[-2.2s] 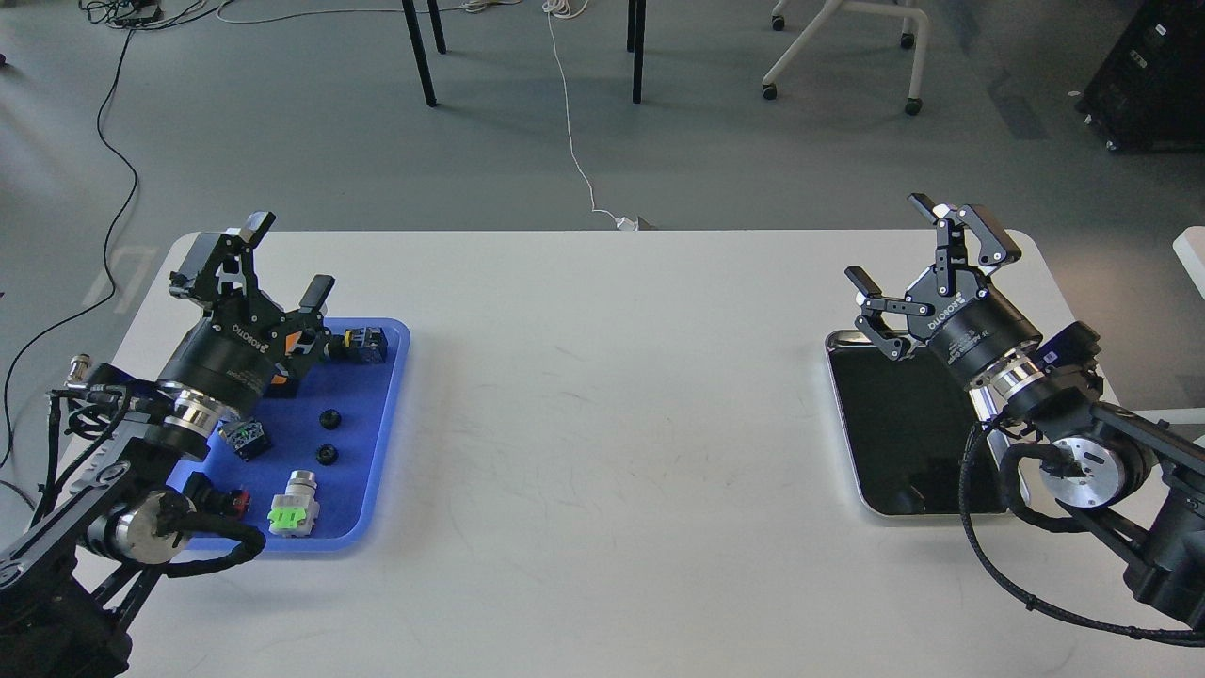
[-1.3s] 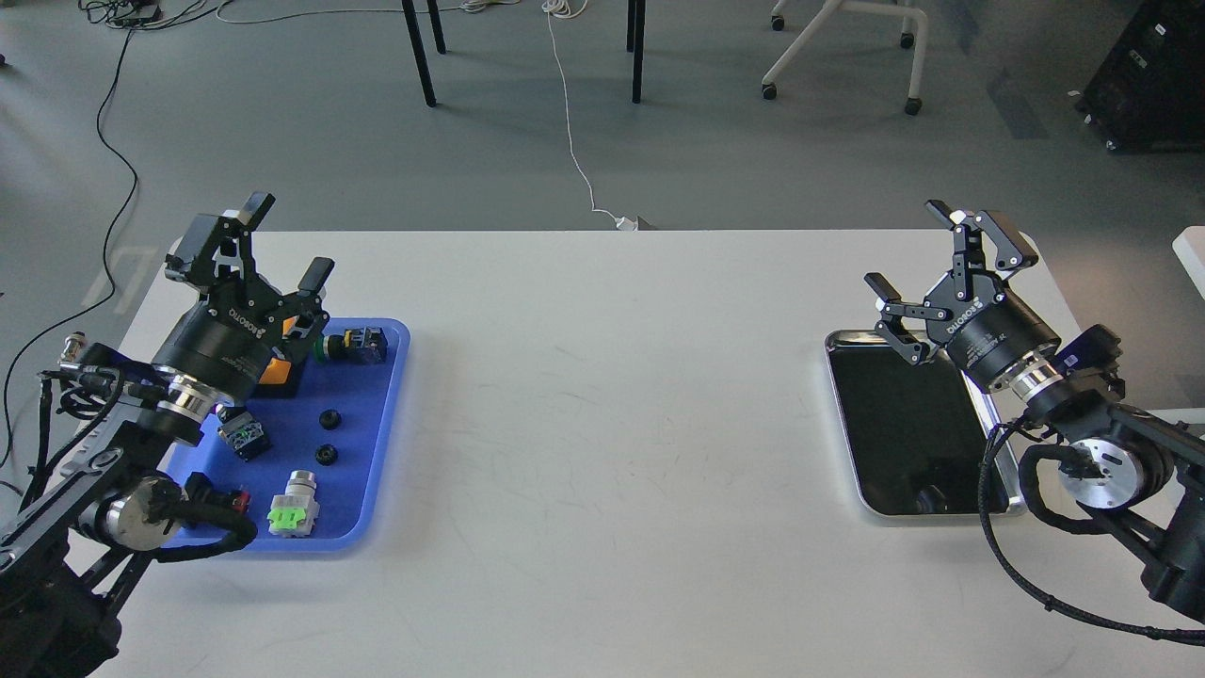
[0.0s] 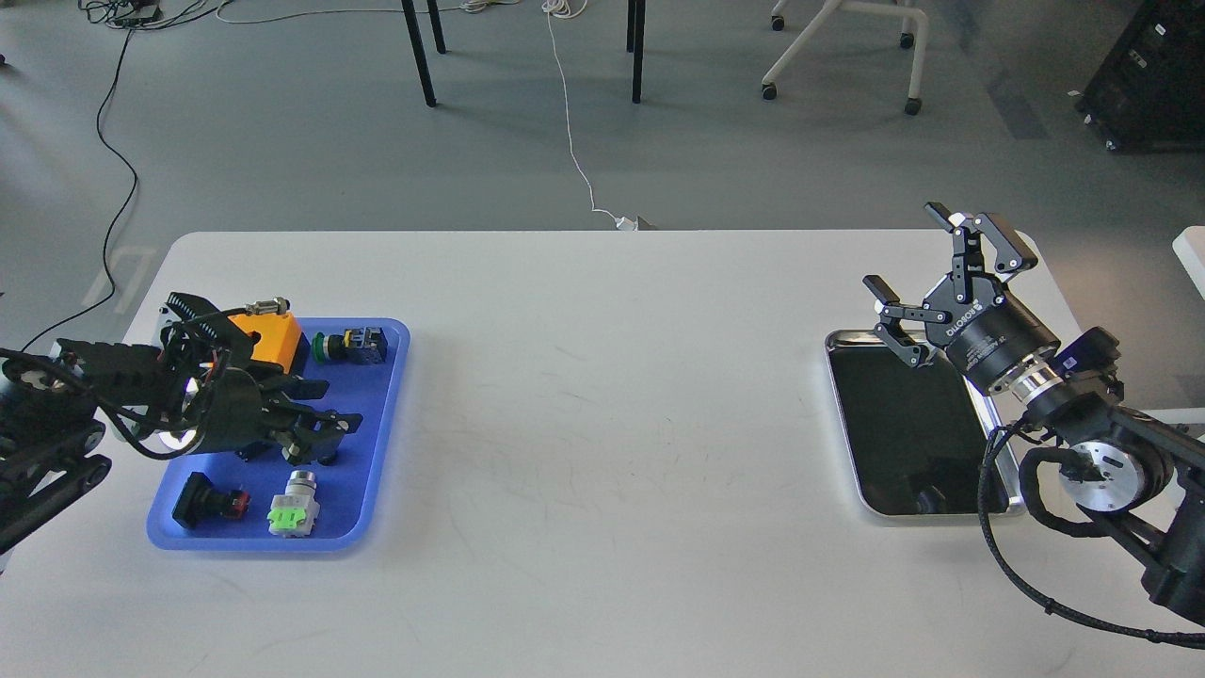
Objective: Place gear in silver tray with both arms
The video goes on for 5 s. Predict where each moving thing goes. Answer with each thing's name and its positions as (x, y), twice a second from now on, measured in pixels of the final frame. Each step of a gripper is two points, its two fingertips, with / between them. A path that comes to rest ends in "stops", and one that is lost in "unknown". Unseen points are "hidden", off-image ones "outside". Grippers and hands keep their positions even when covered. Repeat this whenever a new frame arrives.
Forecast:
small black gear: (329, 418) (329, 418) (329, 418) (337, 409) (378, 377) hidden hidden hidden hidden (668, 478) (668, 478)
robot's left gripper: (360, 419)/(328, 391) (351, 425)/(323, 402) (348, 430)/(320, 408) (332, 423)/(326, 418) (378, 385)/(372, 379) (536, 354)/(531, 346) (656, 417)/(652, 407) (683, 451)/(679, 440) (678, 483)/(671, 466) (684, 505)/(660, 439) (675, 306)/(631, 304)
robot's right gripper: (927, 207)/(870, 274) (928, 208)/(871, 274) (928, 210)/(871, 277) (929, 211)/(872, 278) (930, 209)/(873, 275) (935, 208)/(877, 275) (940, 210)/(882, 276) (945, 211)/(888, 277) (945, 212)/(888, 278) (949, 212)/(892, 279) (938, 230)/(885, 298)

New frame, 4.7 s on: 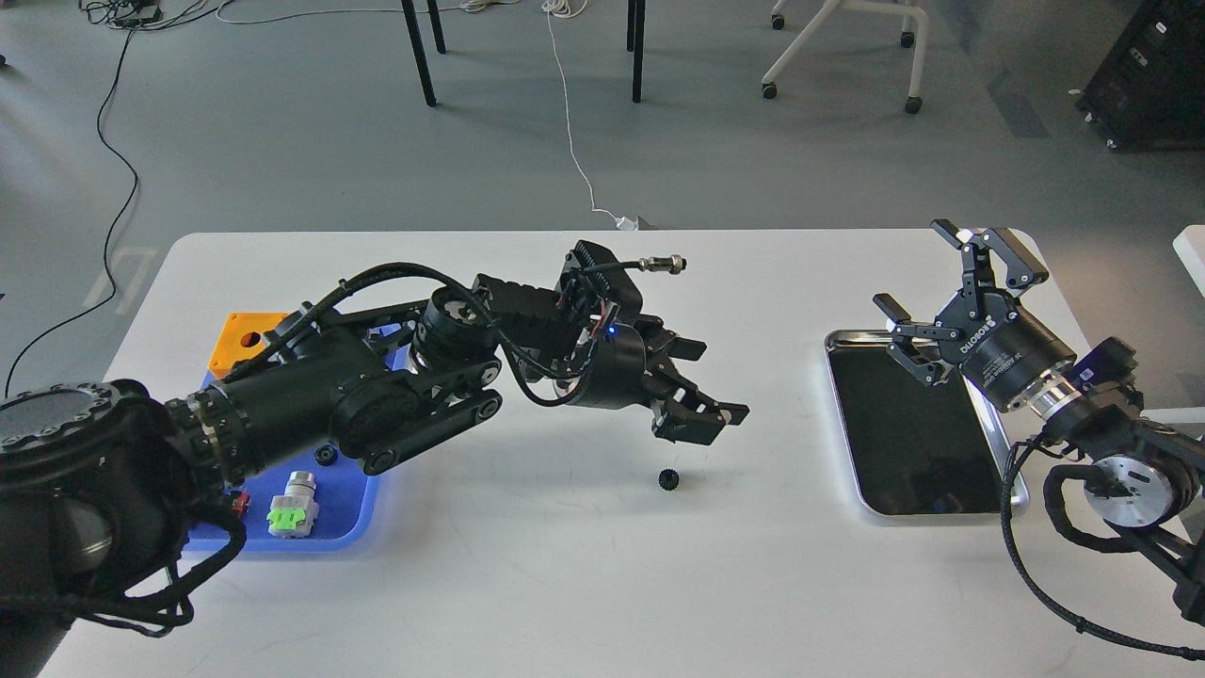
small black gear: (668, 478) (668, 478) (668, 478) (668, 478) hidden (668, 478) (668, 478) (668, 478) (676, 443) (795, 375) (897, 397)
robot's left gripper: (737, 423)/(699, 364) (514, 221)/(510, 270) (349, 180)/(390, 240) (345, 180)/(388, 240) (346, 180)/(389, 240) (342, 176)/(385, 236) stops
robot's right gripper: (936, 223)/(882, 290) (934, 226)/(882, 295) (784, 286)/(793, 344) (699, 430)/(742, 398) (645, 480)/(675, 422) (660, 498)/(676, 453) (654, 504)/(668, 461) (657, 497)/(664, 476) (665, 490)/(668, 479) (780, 368)/(785, 358) (891, 405)/(898, 395)

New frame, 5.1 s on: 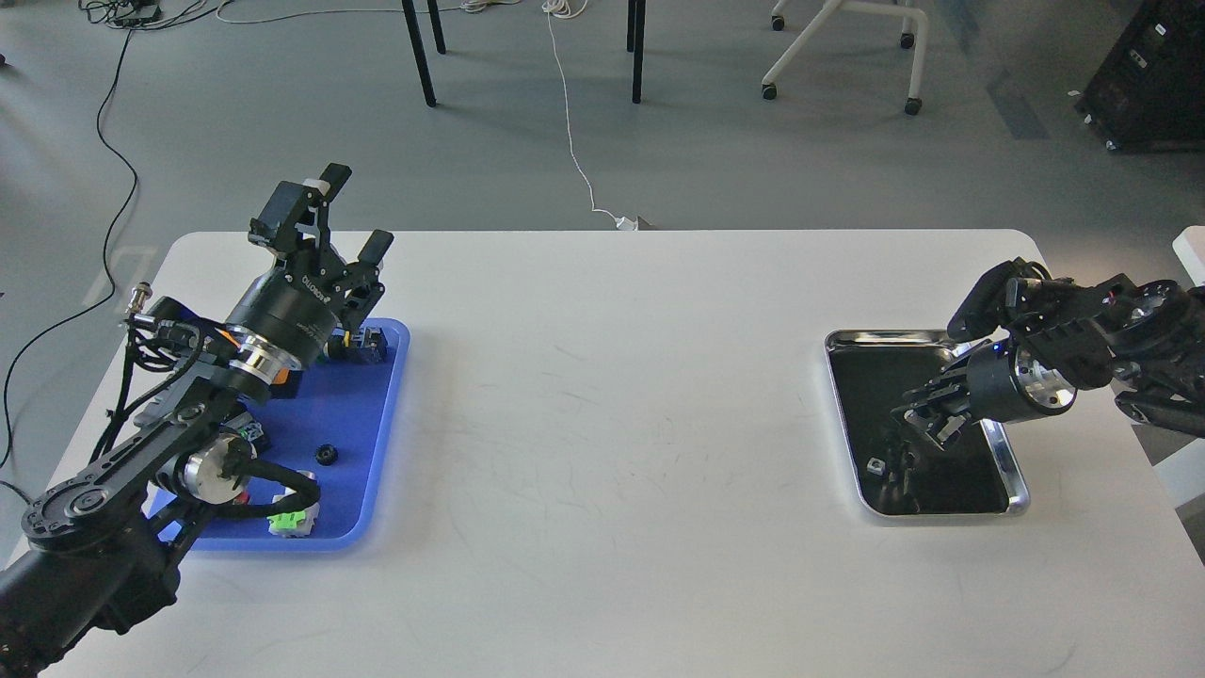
small black gear: (915, 409) (917, 431) stops
robot's left gripper: (338, 171)/(382, 232) (339, 170)/(383, 231) (337, 171)/(381, 232) (344, 180)/(386, 240) (449, 329)/(419, 345) (382, 440)/(347, 391) (365, 446)/(338, 412) (350, 448)/(327, 419) (335, 462)/(312, 434) (336, 462)/(313, 435) (337, 458)/(326, 444)
robot's right gripper: (899, 413)/(907, 402) (902, 452)/(936, 403) (856, 373)/(905, 342) (808, 211)/(824, 258) (863, 179)/(831, 247) (850, 192)/(818, 258) (848, 195)/(818, 262) stops

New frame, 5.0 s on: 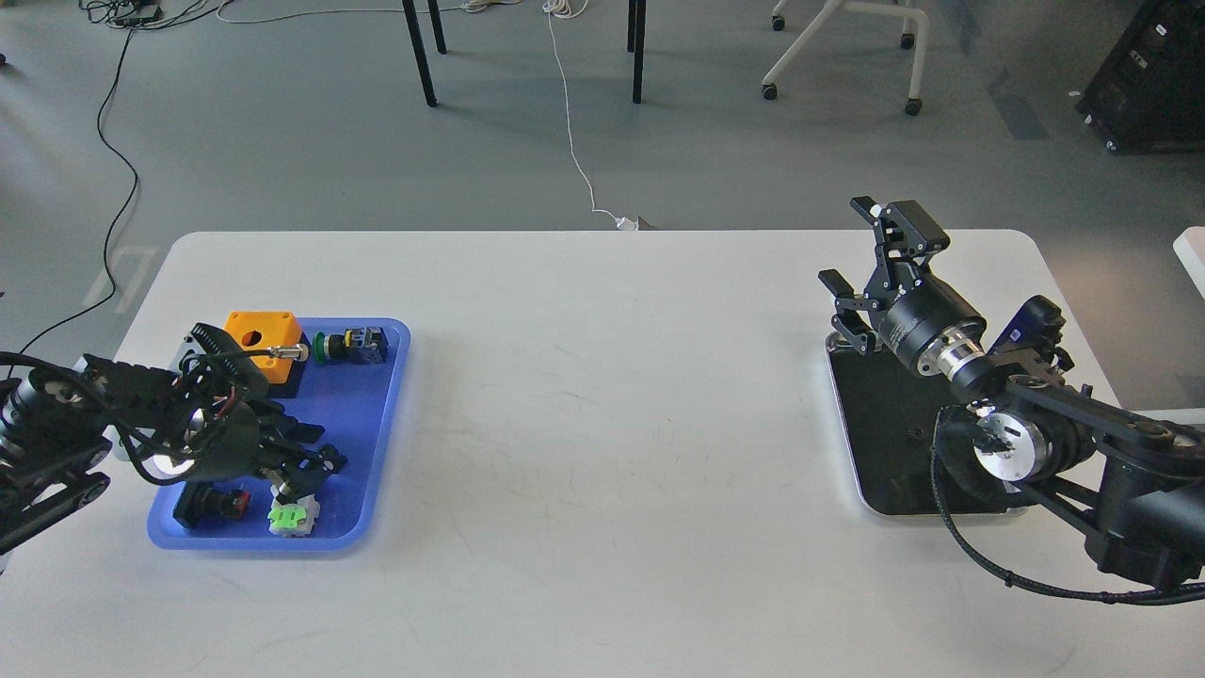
small black gear: (326, 454) (351, 420) (377, 386) (416, 367) hidden hidden hidden hidden hidden (682, 495) (682, 495)
robot's left gripper: (337, 457)/(326, 444) (330, 454)/(324, 447) (349, 411)/(343, 404) (523, 382)/(518, 372) (647, 454)/(643, 443) (689, 502)/(685, 490) (683, 495)/(679, 483) (695, 504)/(682, 470) (702, 493)/(672, 424) (578, 279)/(547, 309) (322, 189)/(360, 251)
robot's right gripper: (855, 201)/(825, 268) (855, 201)/(824, 268) (855, 201)/(824, 268) (864, 199)/(833, 265) (867, 200)/(836, 266) (871, 200)/(840, 266) (871, 200)/(840, 266) (871, 200)/(840, 267) (871, 200)/(840, 267) (870, 217)/(840, 282) (764, 298)/(780, 344)

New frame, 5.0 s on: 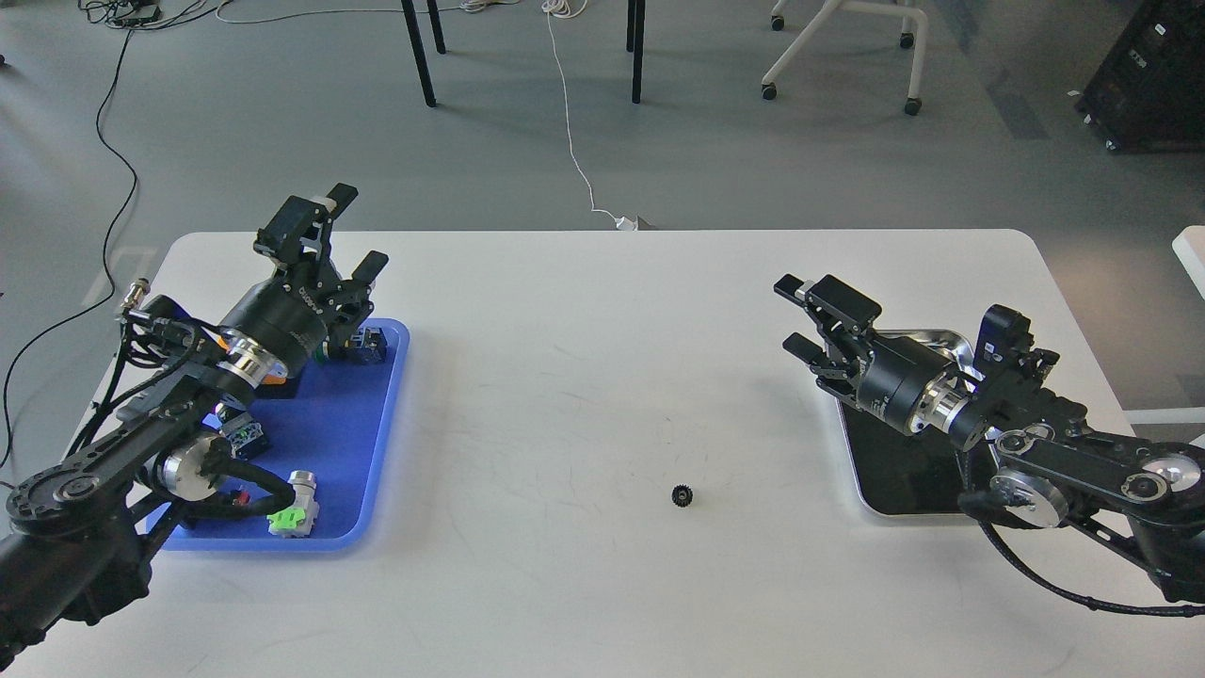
small black gear: (682, 495) (682, 495) (682, 495) (682, 495) (682, 495) (682, 495) (680, 491) (681, 443) (778, 338) (885, 358) (909, 390)
robot's left gripper: (332, 190)/(368, 252) (271, 188)/(321, 251) (272, 185)/(323, 248) (274, 186)/(324, 249) (274, 185)/(324, 248) (275, 183)/(325, 246) (275, 182)/(326, 245) (278, 183)/(329, 246) (281, 181)/(332, 245) (296, 184)/(347, 247) (299, 185)/(350, 248)
robot's right gripper: (771, 292)/(782, 341) (669, 433)/(712, 398) (666, 517)/(683, 451) (682, 528)/(692, 472) (670, 526)/(678, 481) (681, 525)/(687, 485) (675, 517)/(677, 498) (665, 471)/(668, 452) (787, 347)/(793, 330) (885, 364)/(893, 348) (896, 404)/(917, 368)

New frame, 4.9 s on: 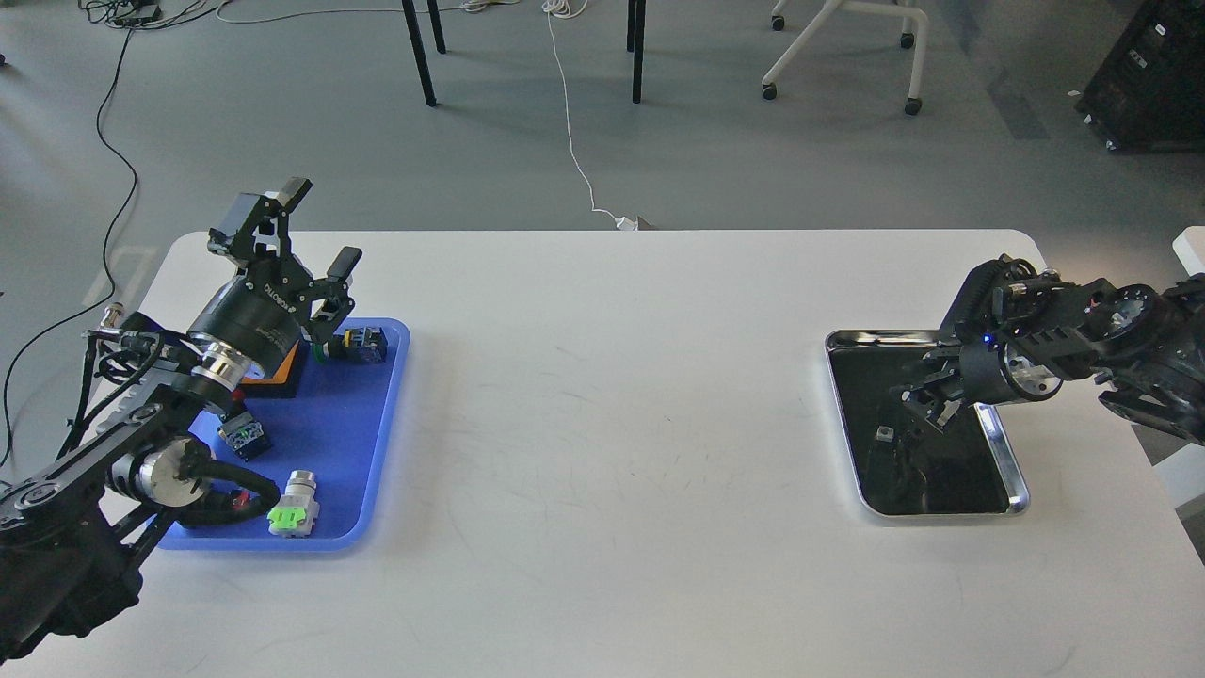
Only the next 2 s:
robot's left gripper: (299, 185)/(350, 248) (298, 184)/(349, 246) (312, 190)/(363, 252) (338, 190)/(389, 252) (362, 173)/(415, 235)
robot's right gripper: (897, 400)/(915, 369) (860, 356)/(899, 305) (842, 141)/(869, 183) (882, 85)/(837, 157) (848, 118)/(800, 190)

